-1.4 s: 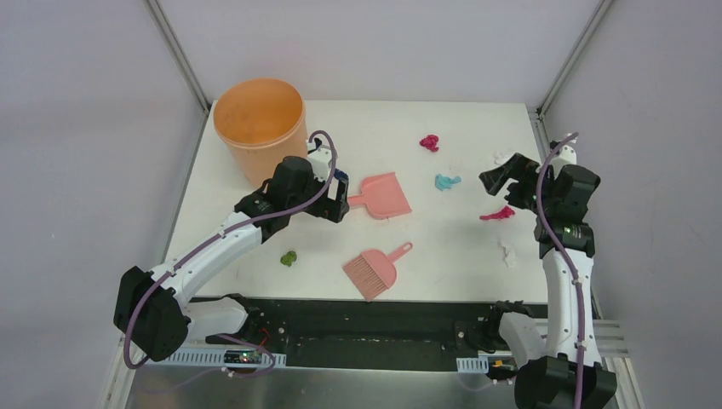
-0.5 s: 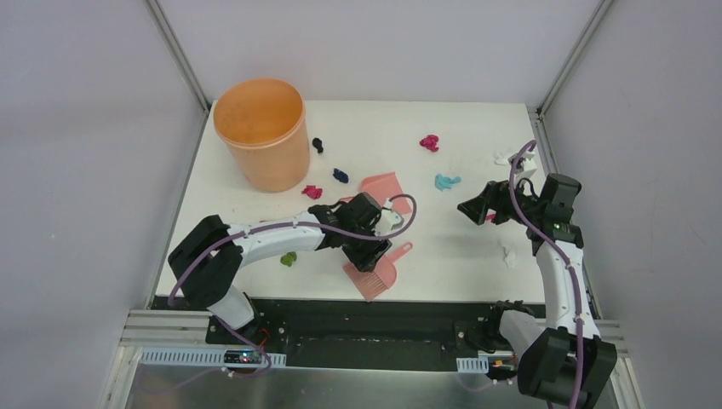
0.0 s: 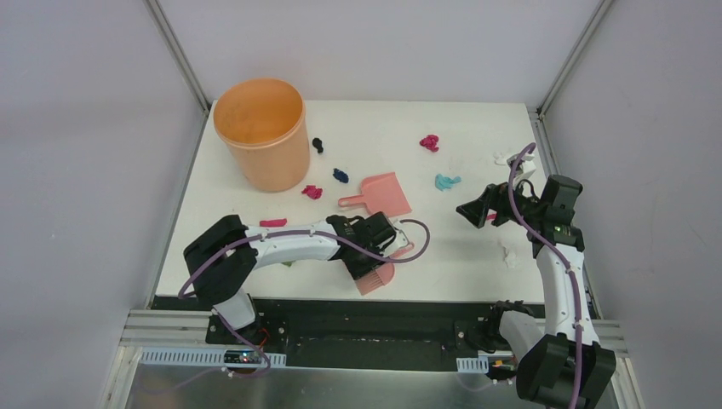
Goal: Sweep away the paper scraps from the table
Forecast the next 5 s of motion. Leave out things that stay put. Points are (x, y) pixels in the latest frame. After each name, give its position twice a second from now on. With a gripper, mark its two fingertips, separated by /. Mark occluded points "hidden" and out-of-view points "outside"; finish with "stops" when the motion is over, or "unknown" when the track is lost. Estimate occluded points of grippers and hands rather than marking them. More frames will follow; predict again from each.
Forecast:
pink hand brush: (375, 267) (374, 267) (374, 268) (374, 268) (375, 266) (375, 256) (376, 250) (380, 256) (382, 258) stops
robot's left gripper: (357, 263)/(362, 273) (349, 236)/(354, 241) (354, 245)/(359, 252) (357, 249)/(362, 255) (359, 253)/(361, 256) (362, 242)/(362, 242) (365, 240)/(365, 240) (369, 246)/(370, 246) (370, 246)/(370, 247) (375, 250)/(375, 250) (376, 248)/(376, 248)
robot's right gripper: (458, 207)/(477, 199) (457, 208)/(476, 200) (457, 210)/(476, 202) (456, 212)/(475, 204) (456, 213)/(475, 204) (453, 208)/(469, 202) (428, 231)/(438, 214) (416, 237)/(424, 221) (418, 247)/(422, 235) (416, 233)/(424, 221) (420, 248)/(423, 236)

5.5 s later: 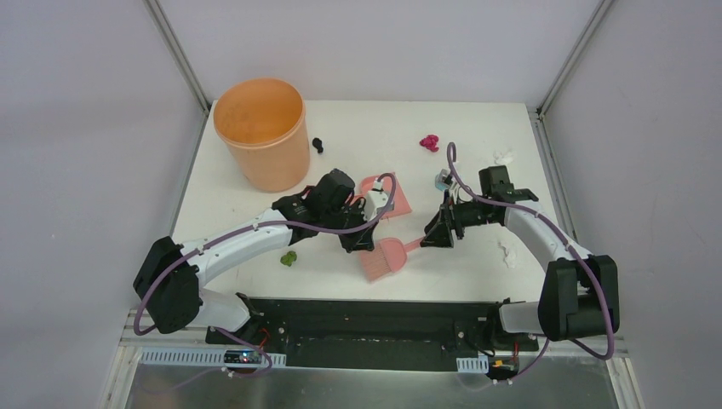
pink hand brush: (387, 258) (386, 256) (388, 258) (387, 261) (387, 265) (388, 262) (388, 263) (388, 261) (402, 245) (424, 224) (446, 203)
robot's left gripper: (376, 246)/(376, 246) (372, 239)/(372, 240) (370, 232)/(377, 244) (385, 247)/(386, 250) (387, 255)/(387, 257) (387, 250)/(387, 251) (387, 249)/(387, 250) (387, 249)/(388, 250) (352, 211)/(366, 222) (337, 201)/(352, 214) (345, 193)/(357, 208)
robot's right gripper: (420, 243)/(424, 231) (421, 244)/(423, 238) (424, 241)/(424, 241) (424, 244)/(424, 244) (424, 250)/(423, 239) (423, 252)/(422, 242) (422, 248)/(422, 242) (422, 245)/(422, 245) (446, 211)/(446, 211) (463, 211)/(464, 211) (475, 199)/(476, 199)

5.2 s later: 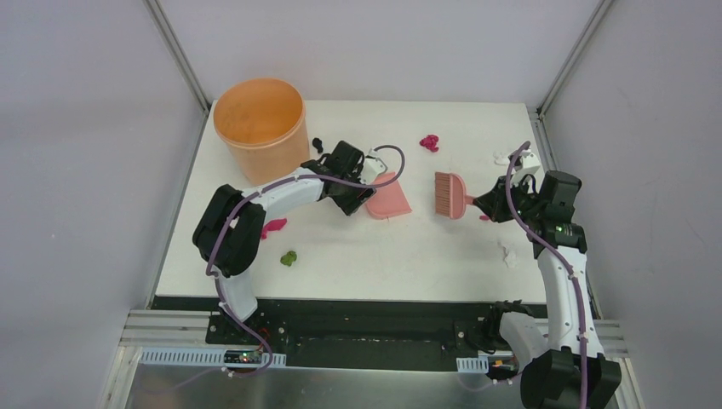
pink hand brush: (453, 195) (453, 195) (453, 196) (471, 192) (516, 178) (511, 198) (465, 226) (471, 235) (533, 221) (496, 229) (459, 237)
pink dustpan: (381, 197) (380, 199) (381, 201) (388, 216) (411, 257) (414, 266) stops
long magenta paper scrap: (498, 214) (498, 214) (498, 214) (498, 214) (498, 214) (483, 216) (447, 242) (430, 271) (442, 270) (426, 275) (410, 279)
long white paper scrap: (508, 254) (508, 254) (508, 254) (508, 254) (508, 254) (508, 254) (508, 254) (508, 254) (505, 255) (464, 262) (424, 269)
robot's left gripper: (346, 195)/(357, 209) (346, 203)/(352, 210) (348, 208)/(352, 214) (356, 212)/(361, 218) (377, 252)/(380, 260) (375, 261)/(377, 269) (373, 264)/(375, 272) (372, 261)/(374, 268) (371, 262)/(372, 270) (365, 270)/(367, 277) (367, 275)/(368, 283)
robot's right gripper: (476, 200)/(477, 199) (476, 199)/(477, 199) (476, 199)/(477, 199) (480, 203)/(481, 203) (529, 169)/(530, 169) (529, 190)/(530, 190) (461, 217)/(461, 217) (472, 218)/(473, 218) (545, 210)/(546, 210) (512, 228)/(513, 228) (462, 229)/(462, 229)

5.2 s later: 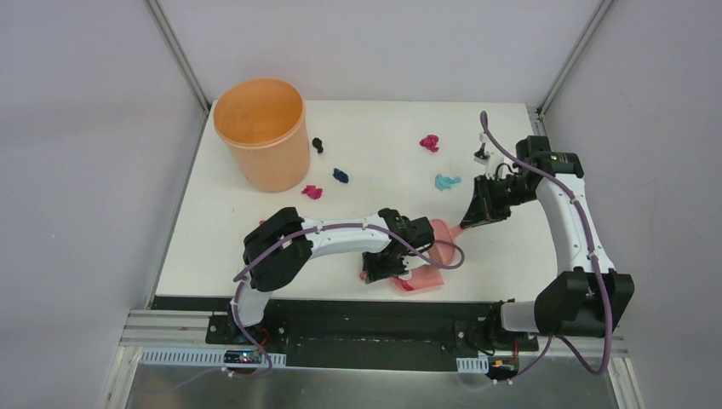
pink hand brush: (443, 241) (460, 222) (471, 217) (494, 195) (523, 166) (529, 153) (507, 154) (484, 155) (469, 173) (462, 195) (485, 183)
pink dustpan: (411, 272) (412, 267) (413, 265) (408, 257) (400, 245) (396, 240) (398, 240) (399, 241) (400, 242) (400, 244) (394, 248)
long magenta paper scrap: (404, 281) (406, 275) (405, 275) (401, 266) (394, 252) (391, 245) (391, 246) (392, 247) (393, 248) (393, 249) (387, 254)
light blue paper scrap: (447, 182) (447, 182) (447, 182) (447, 182) (447, 182) (447, 182) (447, 182) (447, 182) (438, 203) (428, 229) (428, 229)
long white paper scrap: (407, 272) (408, 267) (408, 266) (404, 257) (396, 243) (392, 237) (393, 238) (393, 239) (394, 240) (394, 241) (389, 245)
crumpled white paper scrap: (503, 157) (503, 157) (503, 157) (503, 157) (503, 157) (499, 161) (488, 172) (477, 183) hidden hidden (472, 201)
robot's left gripper: (368, 274)/(370, 282) (370, 264)/(372, 274) (370, 265)/(372, 273) (369, 261)/(371, 268) (355, 239)/(359, 246) (357, 247)/(361, 253) (358, 248)/(362, 255) (359, 249)/(363, 255) (359, 250)/(363, 256) (359, 252)/(363, 259) (350, 250)/(353, 257)
robot's right gripper: (463, 225)/(464, 225) (484, 207)/(485, 207) (493, 206)/(493, 206) (528, 166)/(530, 166) (541, 136)/(542, 136) (524, 143)/(525, 142) (501, 155)/(502, 154) (494, 140)/(494, 139) (451, 164)/(451, 163) (473, 175)/(474, 174) (504, 160)/(505, 159)

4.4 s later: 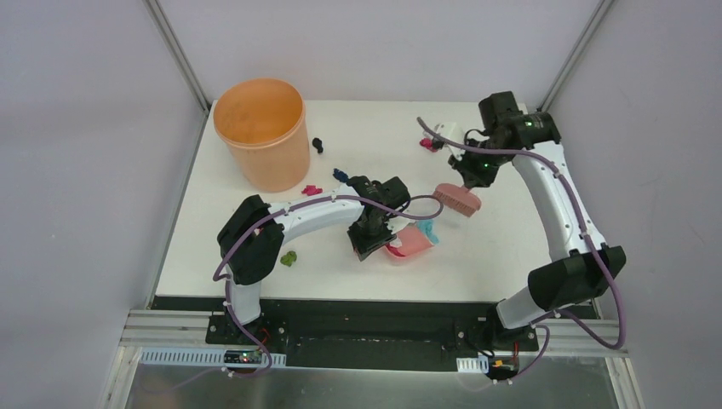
pink hand brush: (459, 197) (482, 184) (461, 201) (427, 213) (446, 156) (438, 143) (425, 170) (426, 188) (450, 178) (483, 178) (488, 183)
pink dustpan: (400, 243) (394, 247) (393, 250) (396, 250) (396, 249) (392, 243) (390, 239) (389, 238) (398, 233) (415, 221) (407, 229)
long magenta paper scrap: (394, 249) (388, 253) (384, 255) (384, 255) (385, 253) (381, 247) (378, 243) (378, 243) (386, 242) (404, 239) hidden
crumpled magenta paper scrap: (430, 142) (430, 142) (430, 142) (430, 142) (430, 143) (430, 144) (416, 181) (403, 215) (414, 215) (437, 212) (450, 210)
light blue paper scrap: (428, 229) (428, 229) (413, 241) (397, 255) (400, 253) (396, 247) (393, 243) (393, 243) (400, 240) (416, 235) (412, 237)
long white paper scrap: (395, 241) (389, 244) (388, 248) (392, 250) (395, 249) (391, 243) (389, 240) (388, 240) (396, 237) (412, 231) (406, 236)
crumpled white paper scrap: hidden (472, 201) (441, 222) (402, 248) (404, 247) (400, 241) (398, 238) (397, 237) (404, 234) (419, 228) (413, 232)
robot's left gripper: (360, 252)/(364, 258) (350, 250)/(354, 257) (350, 255)/(353, 262) (351, 256)/(354, 263) (354, 255)/(358, 261) (352, 251)/(355, 258) (349, 248)/(353, 255) (348, 249)/(352, 256) (353, 243)/(357, 250) (371, 245)/(375, 251) (369, 236)/(374, 243)
robot's right gripper: (468, 184)/(469, 183) (506, 158)/(506, 158) (459, 189)/(459, 189) (438, 205)/(439, 205) (464, 133)/(465, 132) (440, 117)/(440, 116) (438, 157)/(438, 156) (435, 187)/(436, 186) (466, 170)/(467, 170) (499, 175)/(500, 175) (497, 190)/(498, 190)

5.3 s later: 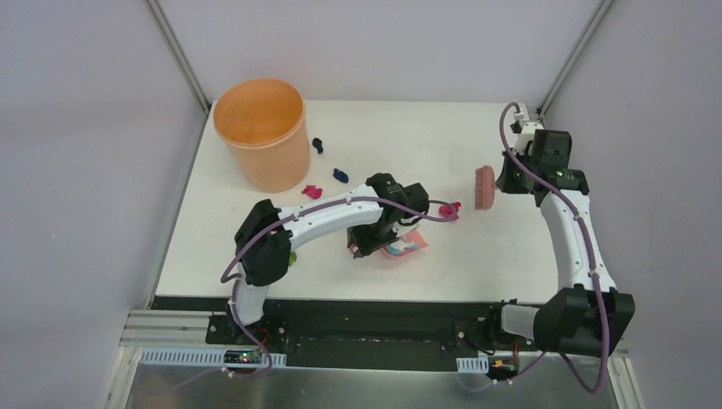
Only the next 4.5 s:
pink hand brush: (487, 188) (482, 193) (469, 198) (458, 200) (466, 200) (468, 201) (460, 205) (448, 213) (460, 208) (464, 208)
pink dustpan: (397, 242) (403, 248) (412, 245) (417, 240) (416, 240) (416, 239) (417, 238) (420, 238) (418, 232) (405, 203)
crumpled magenta paper scrap: (450, 210) (449, 211) (449, 211) hidden (436, 217) (434, 218) (434, 218) hidden (426, 227) hidden
light blue paper scrap: (402, 247) (407, 252) (416, 249) (422, 245) (421, 245) (421, 245) (422, 244) (424, 245) (419, 238) (407, 209)
long white paper scrap: (397, 244) (403, 249) (413, 246) (418, 242) (417, 241) (416, 241) (417, 241) (419, 241) (416, 236) hidden
crumpled white paper scrap: (405, 242) (412, 247) (421, 244) (425, 240) (424, 240) (424, 239) (424, 239) (426, 240) (423, 235) hidden
robot's left gripper: (353, 248)/(356, 255) (360, 252)/(364, 260) (377, 247)/(380, 254) (374, 244)/(378, 254) (371, 237)/(379, 255) (375, 240)/(380, 249) (375, 245)/(378, 252) (377, 244)/(380, 251) (375, 242)/(379, 249) (362, 221)/(366, 227)
robot's right gripper: (500, 183)/(500, 183) (495, 189)/(496, 189) (472, 194)/(473, 194) (476, 196)/(477, 195) (486, 194)/(486, 194) (484, 195)/(485, 195) (478, 196)/(479, 196) (465, 206)/(465, 206) (478, 199)/(479, 199) (487, 204)/(487, 204)

